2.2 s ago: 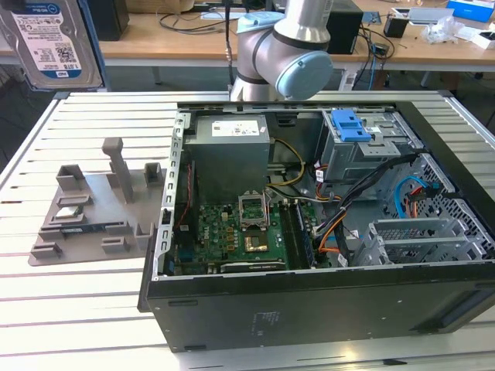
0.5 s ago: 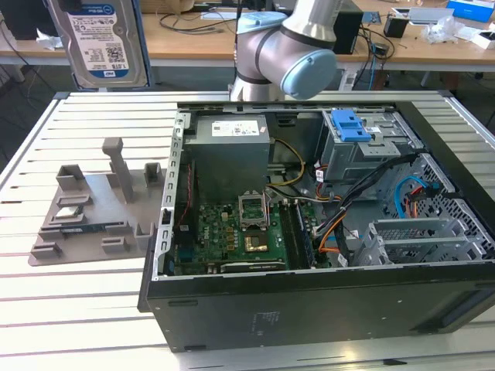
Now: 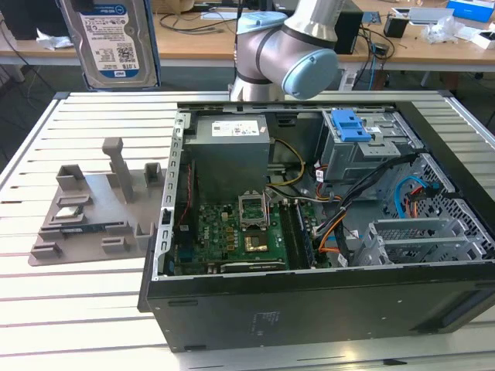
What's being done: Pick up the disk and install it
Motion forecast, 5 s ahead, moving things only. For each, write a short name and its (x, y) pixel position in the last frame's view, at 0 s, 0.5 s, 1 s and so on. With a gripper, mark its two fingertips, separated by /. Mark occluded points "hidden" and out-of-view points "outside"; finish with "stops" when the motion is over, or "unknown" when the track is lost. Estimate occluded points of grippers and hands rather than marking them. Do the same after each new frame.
hard disk in blue caddy: (109, 29) (121, 29) (132, 29) (142, 29) (150, 29) (159, 29) (167, 29) (175, 29) (179, 29) stops
robot gripper: (84, 9)/(88, 2) (96, 10)/(101, 2) (108, 10)/(112, 2) (119, 10)/(123, 2) (127, 10)/(131, 2) (137, 10)/(140, 3) (145, 11)/(149, 3) (155, 11)/(158, 3) (159, 11)/(162, 3) stops

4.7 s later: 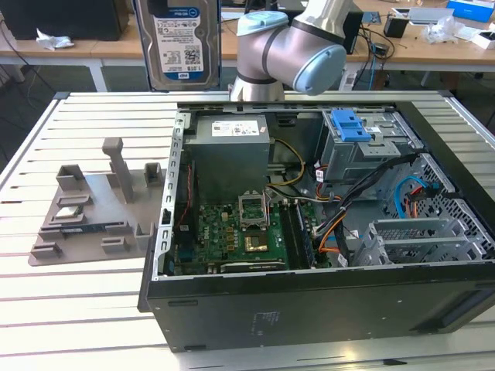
hard disk in blue caddy: (179, 31) (179, 32) (178, 34) (178, 36) (177, 37) (176, 42) (175, 47) (174, 52) (184, 58) (194, 65) (204, 71)
robot gripper: (159, 13)/(162, 5) (158, 15)/(161, 7) (157, 17)/(160, 9) (157, 18)/(160, 10) (156, 19)/(159, 12) (155, 24)/(158, 16) (153, 29)/(156, 20) (152, 33)/(155, 25) (162, 40)/(164, 31) (172, 47)/(174, 37) (182, 53)/(184, 44)

